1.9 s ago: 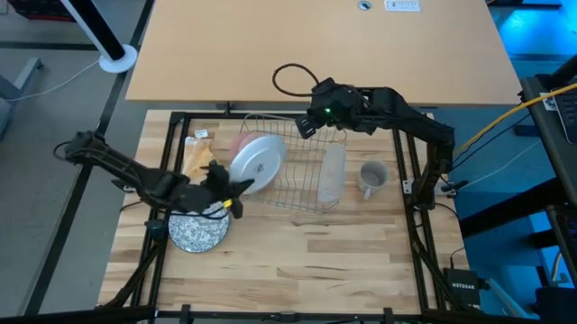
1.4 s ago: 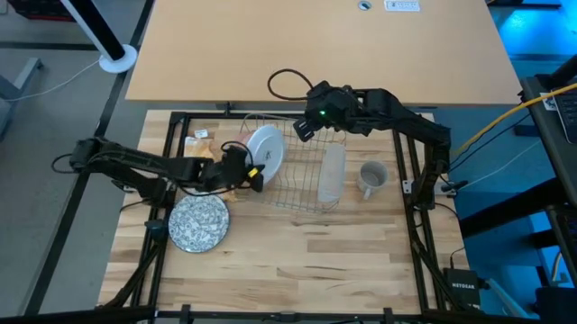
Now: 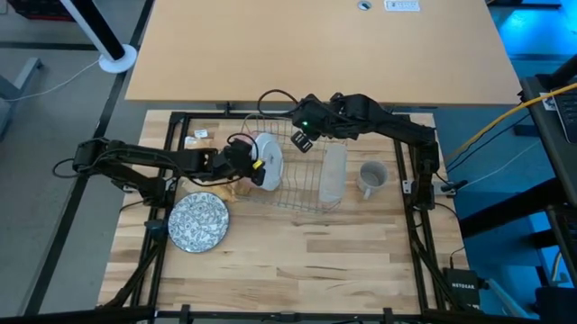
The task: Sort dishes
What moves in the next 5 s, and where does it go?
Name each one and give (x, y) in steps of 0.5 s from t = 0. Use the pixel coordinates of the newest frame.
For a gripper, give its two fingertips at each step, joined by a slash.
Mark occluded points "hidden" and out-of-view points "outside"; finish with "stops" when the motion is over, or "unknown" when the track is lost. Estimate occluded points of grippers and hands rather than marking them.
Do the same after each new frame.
blue patterned plate: (198, 222) (198, 222) (198, 222) (198, 222) (200, 221) (202, 220) (203, 220) (202, 219) (202, 218) (202, 217) (200, 205)
robot's left gripper: (260, 159)/(265, 163) (246, 145)/(251, 149) (238, 170)/(239, 176) (214, 222)/(215, 228) (211, 236)/(213, 243) (209, 241)/(211, 248) (209, 241)/(211, 248) (212, 245)/(214, 253) (213, 243)/(215, 251) (213, 240)/(216, 247) (206, 233)/(206, 234)
robot's right gripper: (308, 123)/(314, 117) (309, 125)/(315, 119) (295, 166)/(299, 158) (294, 206)/(297, 196) (283, 233)/(284, 224) (281, 242)/(282, 234) stops

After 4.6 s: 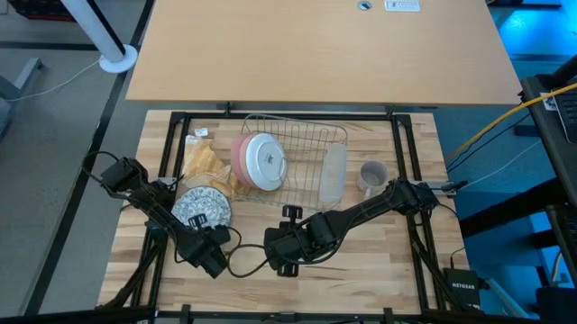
blue patterned plate: (201, 215) (200, 205) (200, 207) (202, 212) (202, 213) (203, 213) (203, 213) (204, 206) (204, 204) (205, 215) (207, 227)
yellow plastic bag: (209, 167) (212, 159) (212, 159) (212, 159) (212, 159) (212, 159) (212, 159) (213, 154) stops
robot's left gripper: (211, 238)/(213, 244) (205, 233)/(205, 233) (207, 234)/(207, 234) (209, 238)/(209, 238) (210, 243)/(210, 244) (206, 240)/(208, 249) (203, 235)/(205, 243) (205, 232)/(206, 235) (202, 232)/(202, 232) (206, 244)/(206, 244) (204, 257)/(204, 257)
robot's right gripper: (277, 244)/(278, 235) (277, 244)/(278, 235) (274, 245)/(275, 236) (267, 248)/(268, 240) (268, 247)/(269, 239) (270, 254)/(271, 246) (274, 266)/(275, 257) (276, 268)/(276, 260) (275, 268)/(276, 260) (269, 259)/(270, 251) (260, 257)/(259, 250)

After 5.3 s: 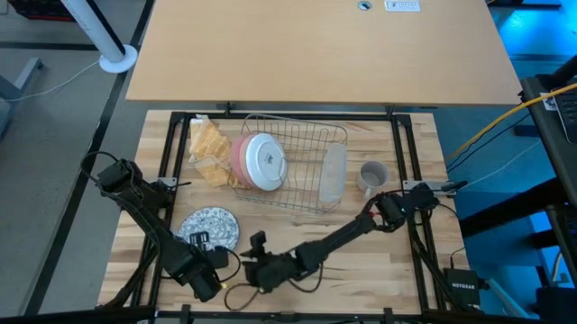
blue patterned plate: (208, 235) (209, 234) (210, 234) (210, 233) (210, 232) (210, 229) (209, 224) (208, 220) (207, 219) (206, 210) (203, 197)
robot's left gripper: (210, 265)/(210, 265) (212, 264)/(212, 264) (213, 270)/(213, 271) (211, 267)/(212, 279) (208, 259)/(209, 271) (212, 253)/(212, 261) (210, 253)/(210, 253) (209, 249)/(209, 251) (208, 244)/(209, 253) (206, 235)/(207, 241) (203, 221)/(204, 224)

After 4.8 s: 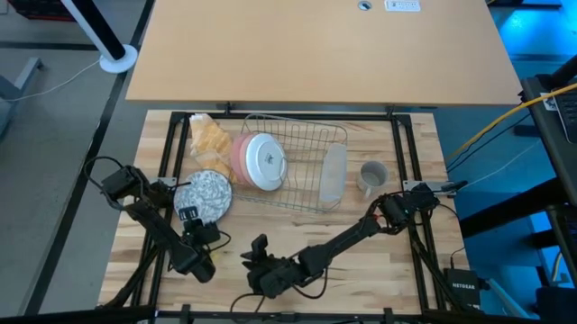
robot's left gripper: (200, 222)/(201, 225) (203, 218)/(204, 221) (196, 222)/(198, 226) (198, 225)/(199, 230) (190, 223)/(191, 231) (197, 227)/(198, 238) (195, 217)/(198, 226) (202, 211)/(204, 218) (203, 212)/(203, 213) (204, 221)/(204, 222) (202, 235)/(202, 235)
robot's right gripper: (243, 263)/(242, 256) (243, 262)/(242, 255) (243, 262)/(242, 255) (243, 262)/(242, 255) (243, 262)/(242, 255) (244, 262)/(243, 255) (244, 262)/(243, 255) (244, 261)/(243, 255) (244, 261)/(243, 255) (244, 258)/(243, 251) (239, 250)/(237, 243)

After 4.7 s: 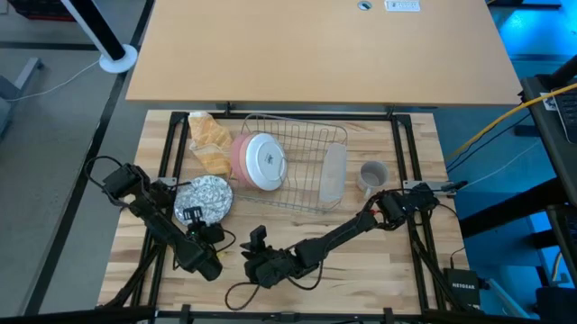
blue patterned plate: (203, 202) (204, 212) (206, 217) (208, 219) (209, 222) (211, 225) (214, 229) (215, 233) (216, 235) stops
robot's left gripper: (202, 228)/(202, 228) (203, 239)/(203, 239) (207, 244)/(207, 244) (208, 246)/(208, 247) (207, 245)/(207, 246) (209, 249)/(209, 249) (211, 252)/(211, 253) (214, 256)/(214, 257) (215, 259)/(215, 259) (215, 256)/(216, 264) (217, 255)/(217, 265)
robot's right gripper: (242, 252)/(241, 245) (235, 244)/(234, 236) (231, 243)/(230, 236) (228, 241)/(227, 234) (229, 242)/(228, 234) (228, 241)/(226, 234) (228, 252)/(225, 245) (228, 252)/(226, 245) (227, 250)/(227, 248) (226, 255)/(226, 253) (223, 264)/(222, 262)

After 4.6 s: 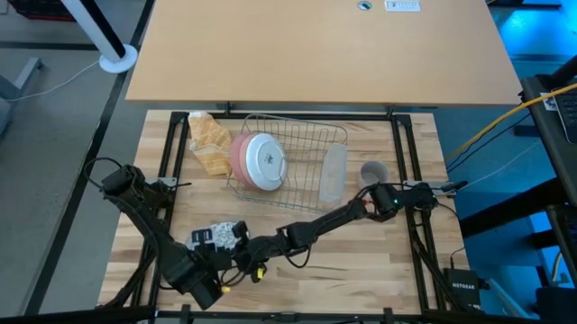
blue patterned plate: (217, 238) (218, 240) (218, 241) (218, 243) (218, 240) (215, 242) (227, 242) (250, 212) (272, 165) (288, 141) (286, 149)
robot's left gripper: (215, 255)/(216, 264) (217, 256)/(218, 265) (216, 256)/(217, 259) (211, 252)/(211, 254) (212, 252)/(212, 254) (204, 248)/(205, 250) (211, 255)/(211, 257) (242, 227)/(243, 229) (277, 170)/(277, 171) (286, 141)/(287, 142) (288, 144)/(290, 144)
robot's right gripper: (226, 257)/(225, 256) (222, 263)/(222, 262) (222, 263)/(220, 258) (221, 257)/(220, 251) (226, 249)/(224, 243) (231, 237)/(230, 231) (254, 216)/(255, 210) (316, 200)/(320, 195) (349, 182)/(355, 175) (352, 180)/(356, 172) (349, 186)/(352, 178)

